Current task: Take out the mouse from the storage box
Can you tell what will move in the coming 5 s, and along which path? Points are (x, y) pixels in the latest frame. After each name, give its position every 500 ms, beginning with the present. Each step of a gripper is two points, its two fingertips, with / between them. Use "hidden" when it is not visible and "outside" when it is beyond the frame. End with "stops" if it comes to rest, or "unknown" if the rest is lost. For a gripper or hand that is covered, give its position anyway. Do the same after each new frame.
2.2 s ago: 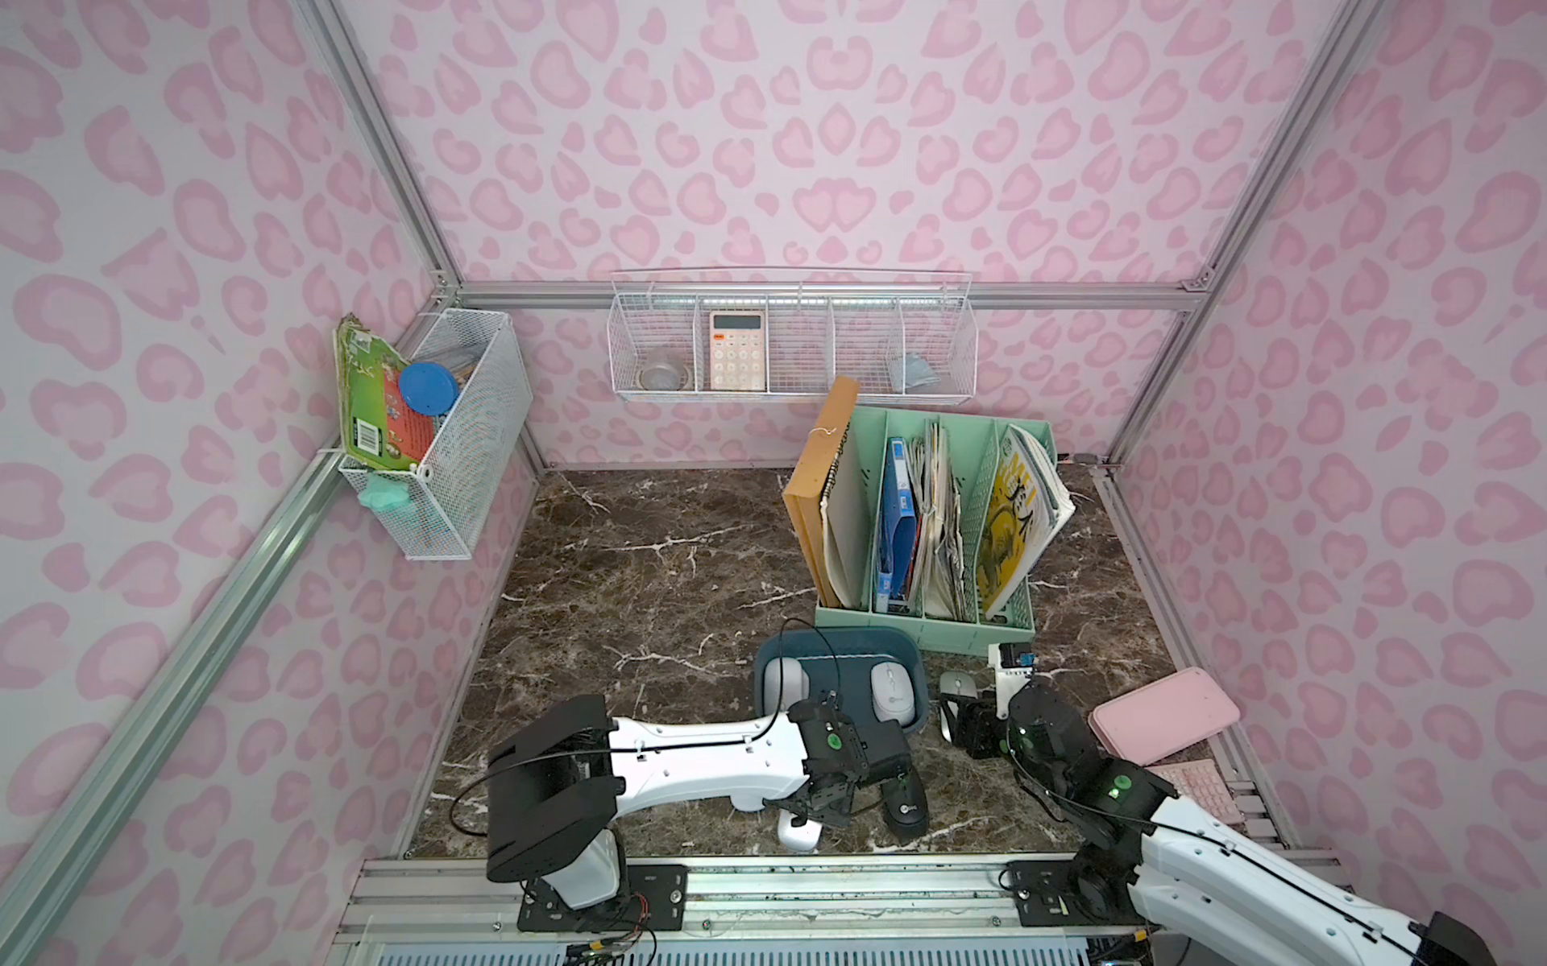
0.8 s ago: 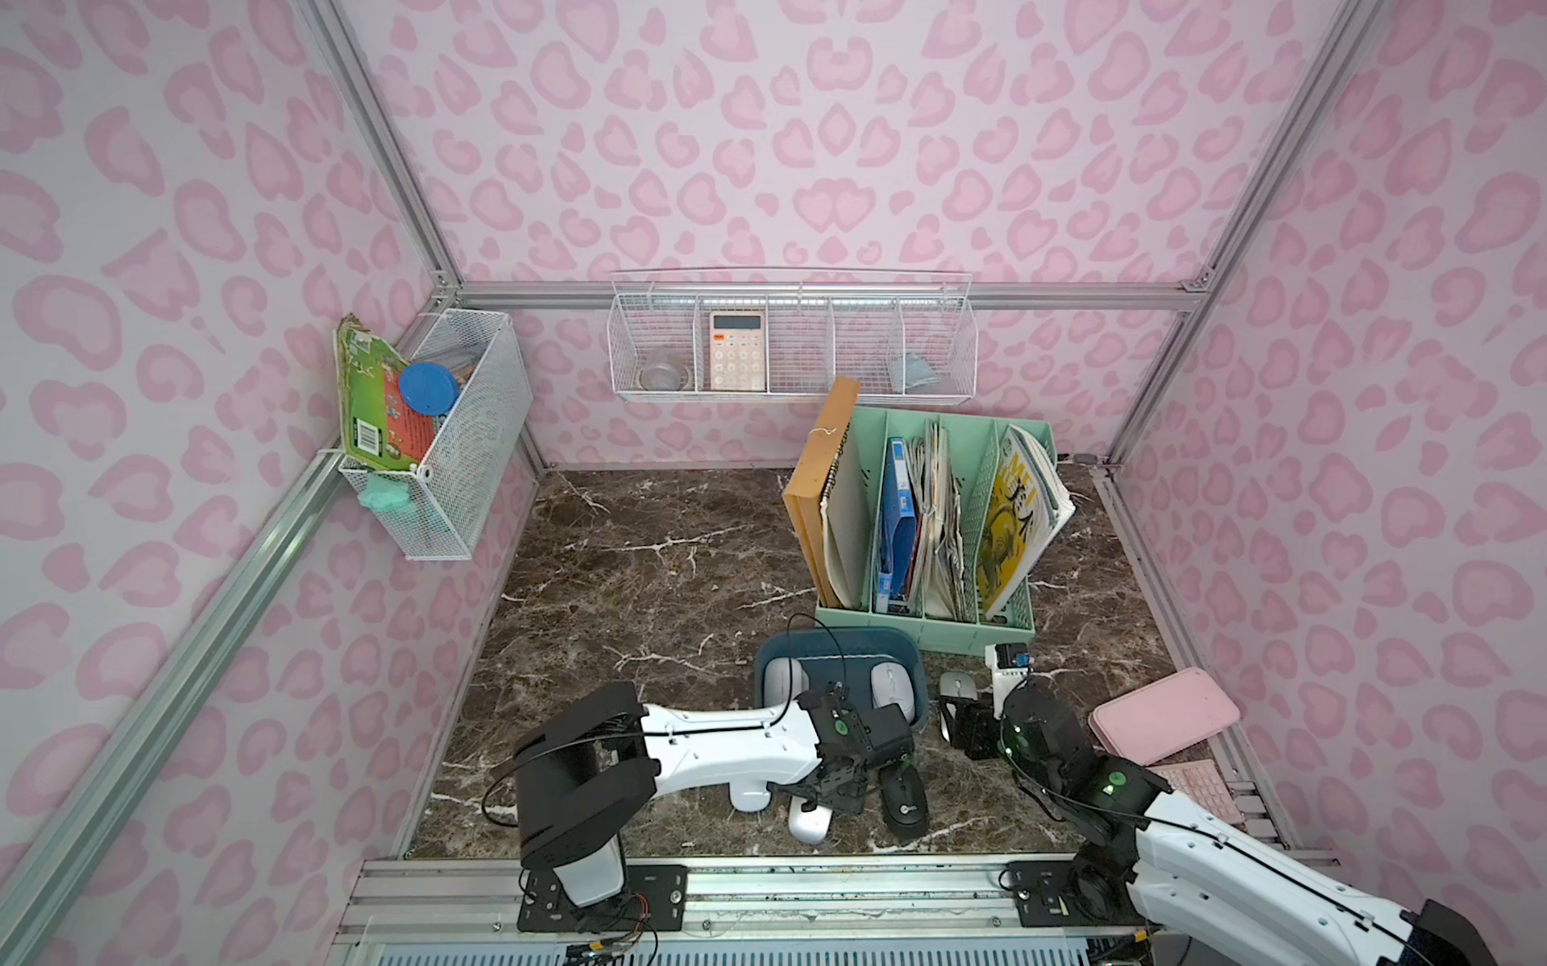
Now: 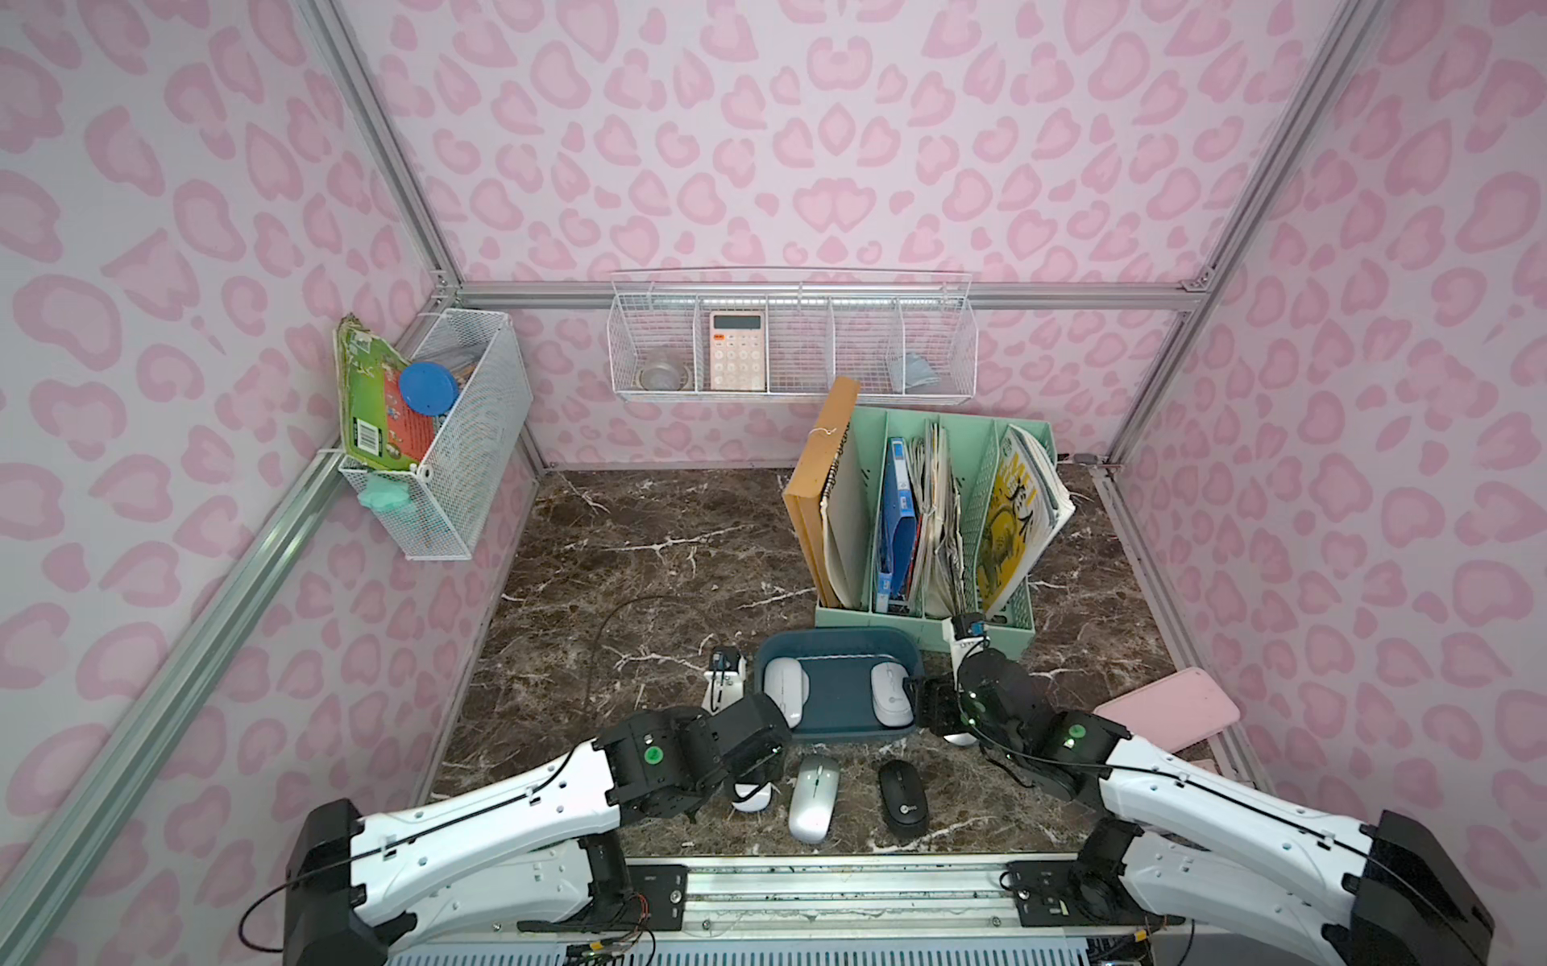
rounded white mouse: (892, 693) (891, 694) (890, 695) (890, 696) (873, 693) (866, 692) (856, 691) hidden hidden hidden hidden
robot's left gripper: (713, 733)/(777, 735) (654, 708)/(718, 702) (652, 709)/(717, 706) (654, 707)/(719, 704) (653, 707)/(718, 703) (655, 706)/(719, 702) (653, 708)/(717, 704) (652, 709)/(717, 705) (654, 708)/(719, 704) (668, 718)/(731, 707) (676, 721)/(738, 707)
robot's right gripper: (903, 683)/(945, 678) (828, 687)/(877, 677) (844, 690)/(894, 683) (857, 693)/(906, 687) (843, 689)/(894, 681) (838, 686)/(896, 689) (828, 683)/(865, 682) (828, 674)/(867, 673) (875, 700)/(917, 698) (925, 766)/(968, 764) (953, 804)/(995, 807)

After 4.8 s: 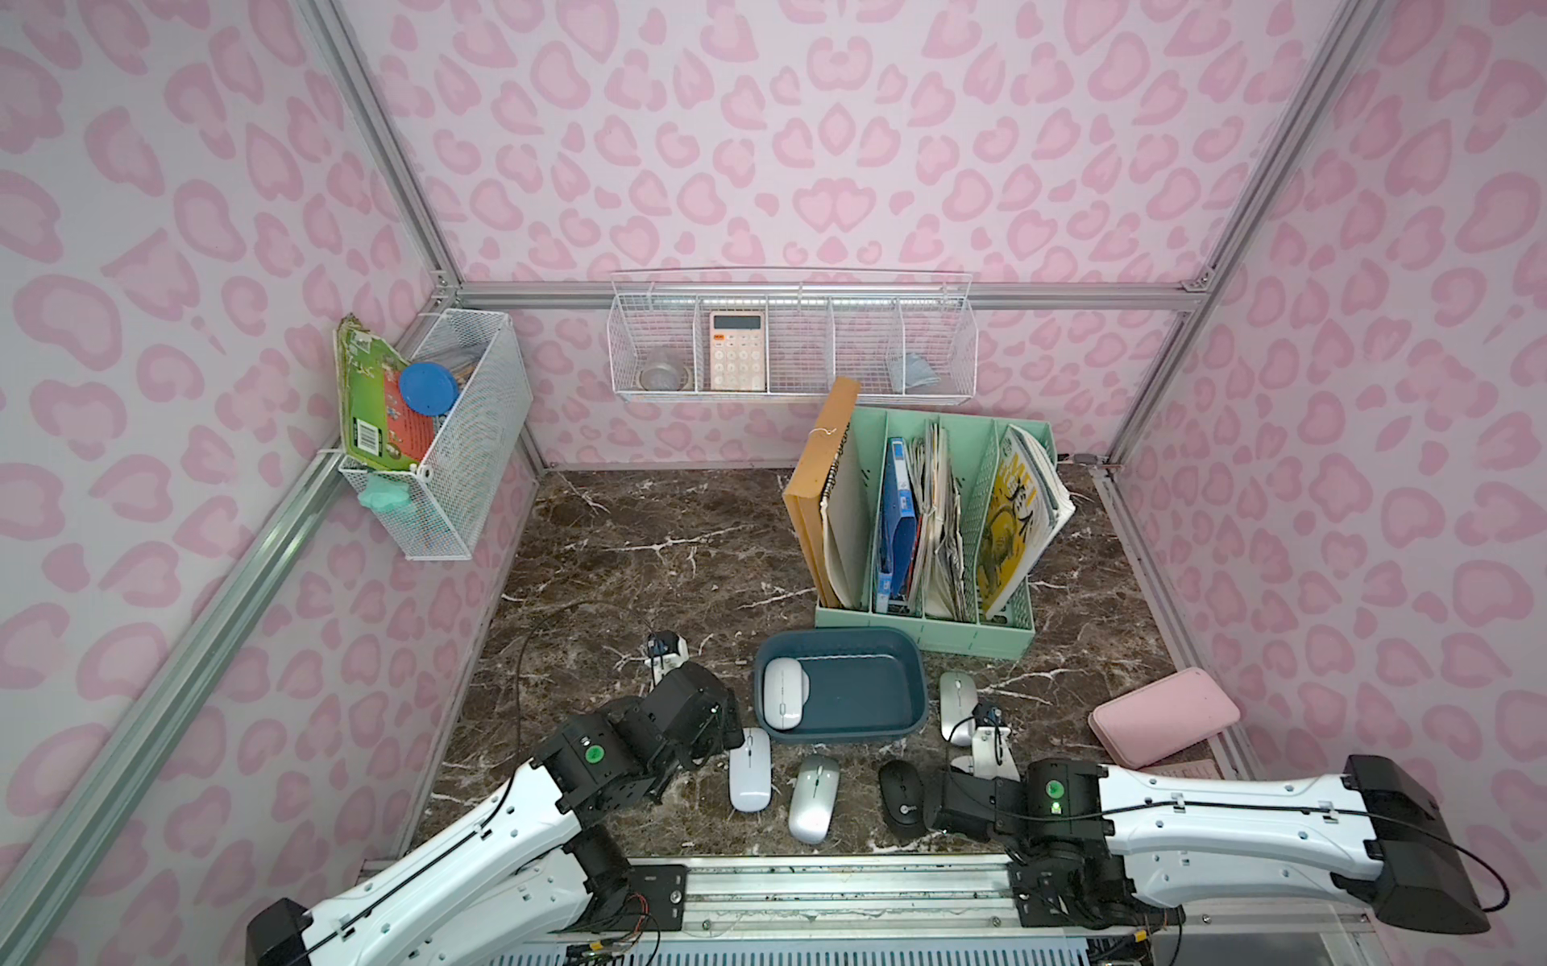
robot's left gripper: (674, 718)/(737, 705) (676, 724)/(739, 709) (679, 723)/(742, 709) (685, 718)/(748, 705) (721, 692)/(784, 685) (771, 680)/(829, 680) (768, 690)/(827, 688) (770, 695)/(831, 692) (790, 689)/(849, 687) (782, 686)/(838, 682) (786, 691)/(832, 686)
robot's right gripper: (947, 793)/(989, 794) (951, 810)/(992, 814) (951, 802)/(991, 807) (943, 788)/(994, 793) (936, 756)/(990, 759) (945, 714)/(994, 717) (937, 718)/(985, 715) stops

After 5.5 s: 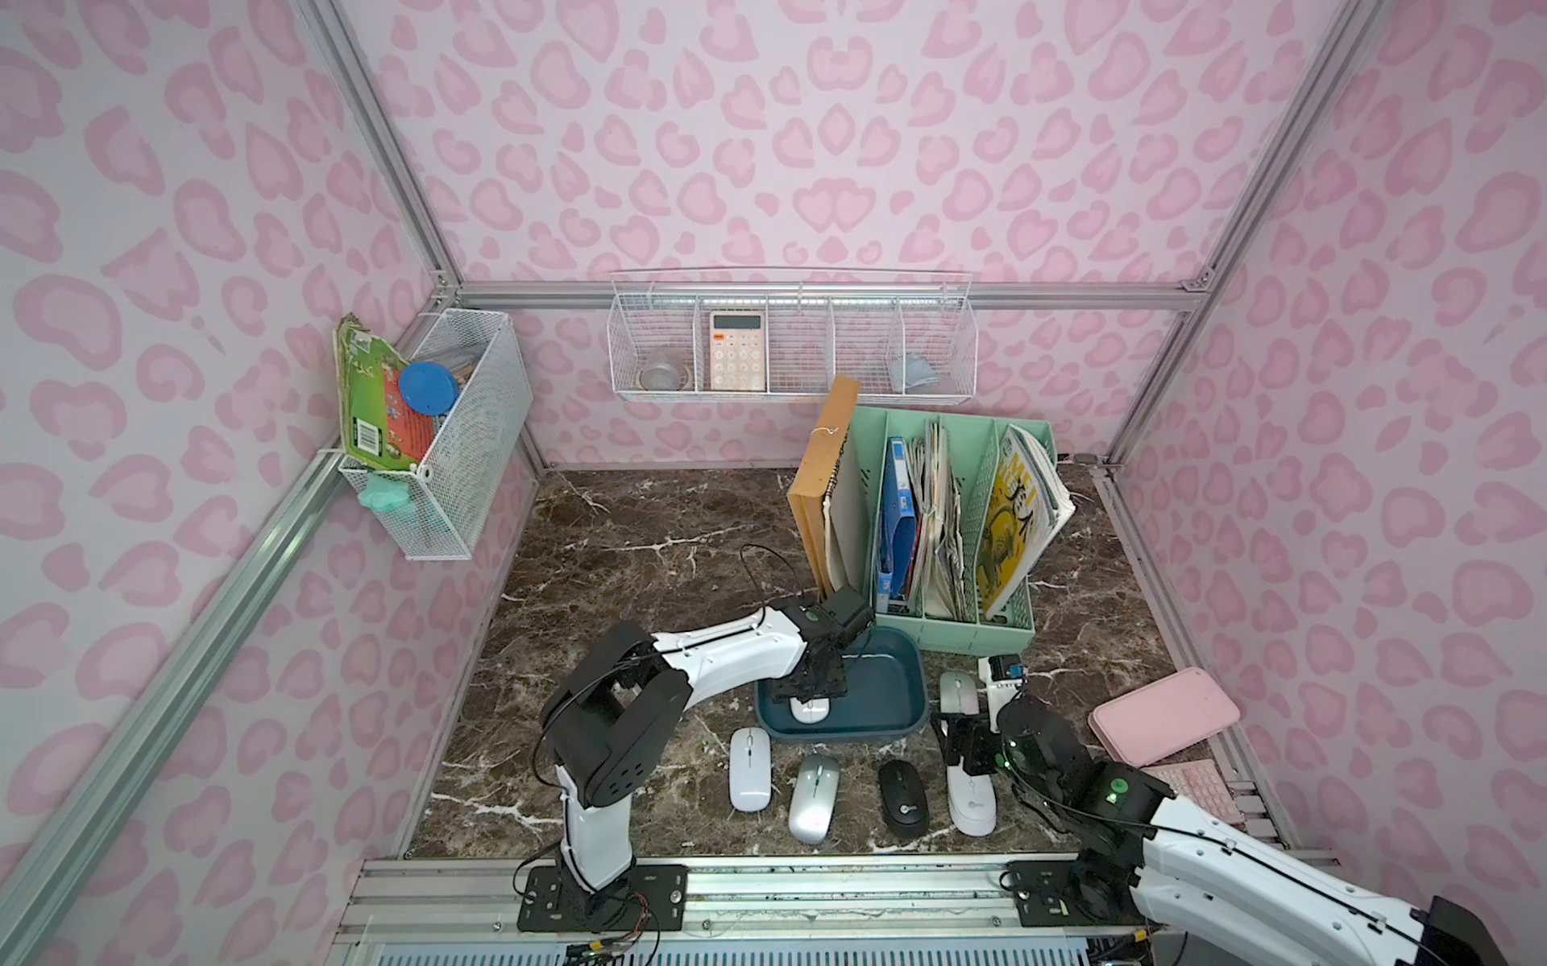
slim white mouse: (810, 686) (811, 687) (809, 688) (778, 692) (732, 693) stops
robot's left gripper: (790, 689)/(828, 685) (794, 688)/(834, 684) (786, 687)/(827, 682) (751, 690)/(794, 683) (700, 695)/(743, 684) (694, 694)/(734, 681) (704, 690)/(742, 679) (700, 687)/(747, 674) (676, 683)/(731, 665) (622, 678)/(685, 648) (573, 658)/(636, 619)
robot's right gripper: (932, 717)/(979, 713) (932, 717)/(979, 713) (932, 717)/(979, 713) (932, 718)/(979, 714) (932, 718)/(979, 715) (932, 718)/(979, 714) (932, 717)/(979, 714) (934, 715)/(981, 712) (936, 703)/(985, 702) (946, 658)/(1008, 664) (977, 598)/(1045, 609)

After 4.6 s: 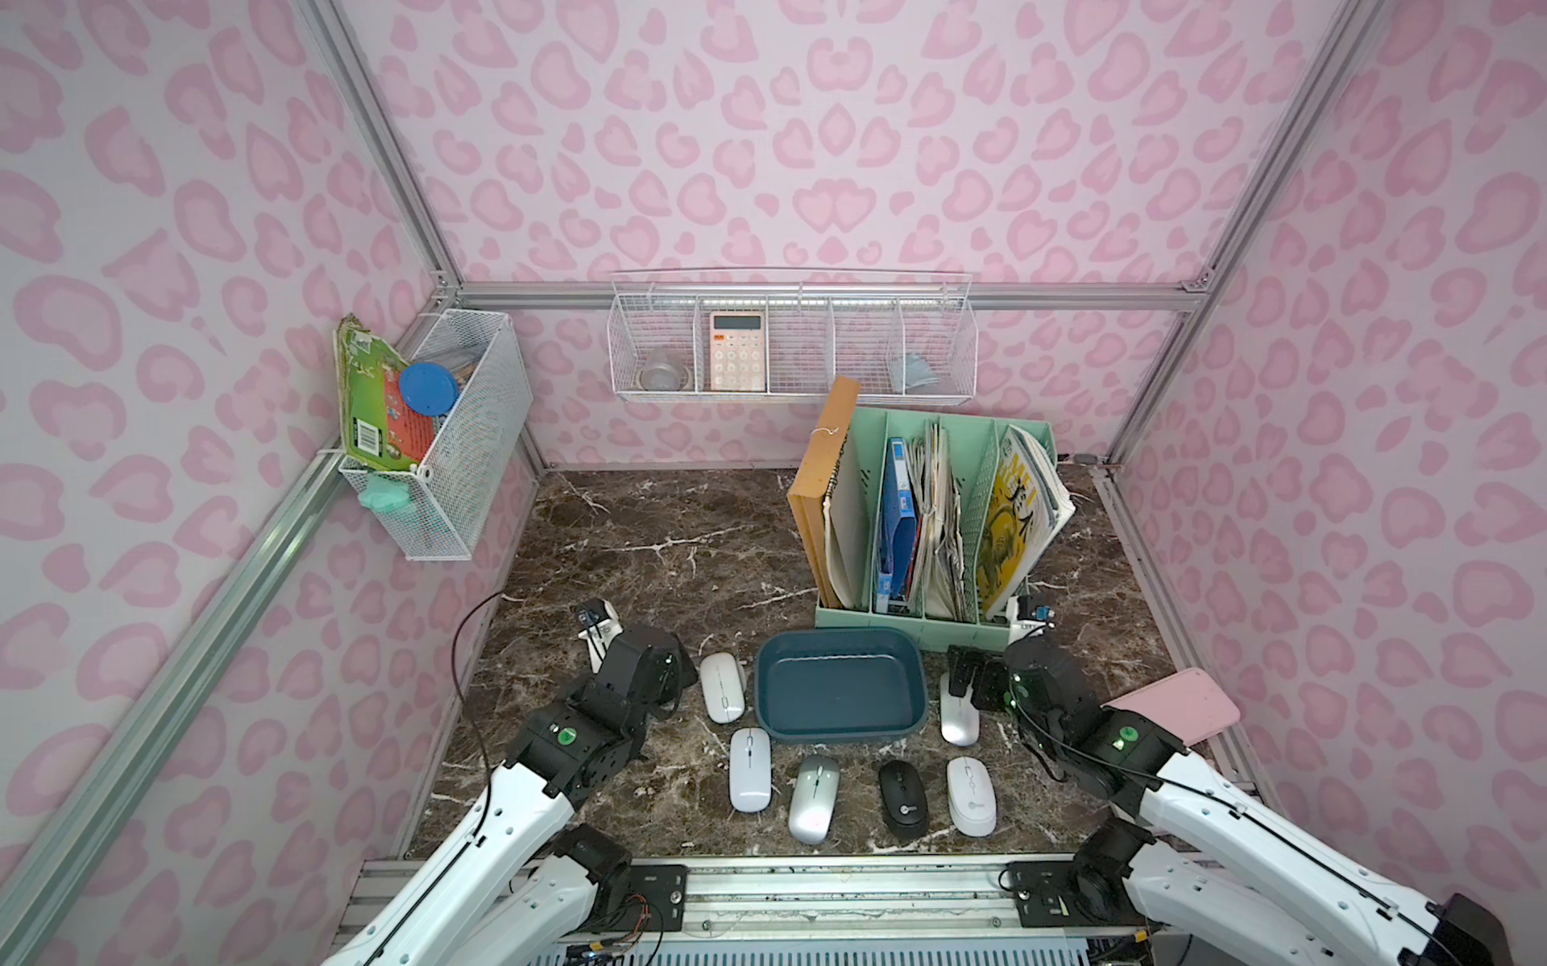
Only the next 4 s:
robot's left gripper: (611, 675)/(674, 643) (575, 655)/(637, 615) (559, 634)/(621, 597) (557, 632)/(618, 607) (576, 614)/(634, 597) stops
robot's right gripper: (950, 648)/(1012, 655) (981, 597)/(1049, 608) (995, 605)/(1066, 611) (1011, 598)/(1086, 603) (1033, 601)/(1107, 611) (1068, 609)/(1140, 630) (1056, 608)/(1125, 622) (1038, 577)/(1104, 585) (1041, 585)/(1107, 596)

